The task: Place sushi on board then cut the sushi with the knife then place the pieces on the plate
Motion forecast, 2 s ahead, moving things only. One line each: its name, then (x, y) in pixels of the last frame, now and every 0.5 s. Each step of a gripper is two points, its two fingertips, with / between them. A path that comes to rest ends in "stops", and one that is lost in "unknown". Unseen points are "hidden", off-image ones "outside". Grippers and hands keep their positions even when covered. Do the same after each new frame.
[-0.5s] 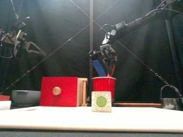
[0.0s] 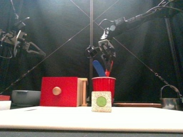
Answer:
red plastic knife: (106, 83) (111, 66) (107, 47) (102, 30) (102, 39)
robot's left gripper: (40, 51)/(40, 51) (40, 51)/(40, 51) (44, 44)/(44, 44) (55, 32)/(54, 31) (68, 34)/(64, 21)
robot's right gripper: (106, 67)/(107, 69) (112, 51)/(113, 53) (116, 32)/(117, 35) (122, 23)/(121, 26) (123, 29)/(122, 33)

